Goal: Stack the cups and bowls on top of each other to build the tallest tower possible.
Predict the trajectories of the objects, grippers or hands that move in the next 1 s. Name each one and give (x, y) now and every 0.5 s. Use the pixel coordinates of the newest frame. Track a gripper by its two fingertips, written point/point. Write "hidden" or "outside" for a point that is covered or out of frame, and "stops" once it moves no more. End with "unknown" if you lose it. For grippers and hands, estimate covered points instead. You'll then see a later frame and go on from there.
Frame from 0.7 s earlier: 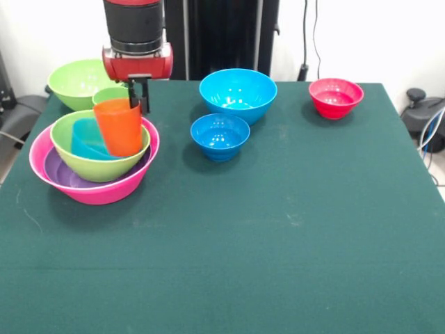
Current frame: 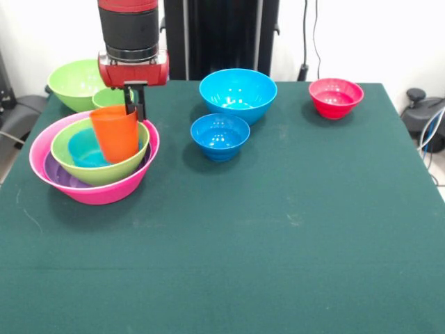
orange cup: (115, 133) (103, 125) (98, 123)
gripper: (142, 117)/(142, 117) (135, 114)/(135, 114) (124, 107)/(124, 107)

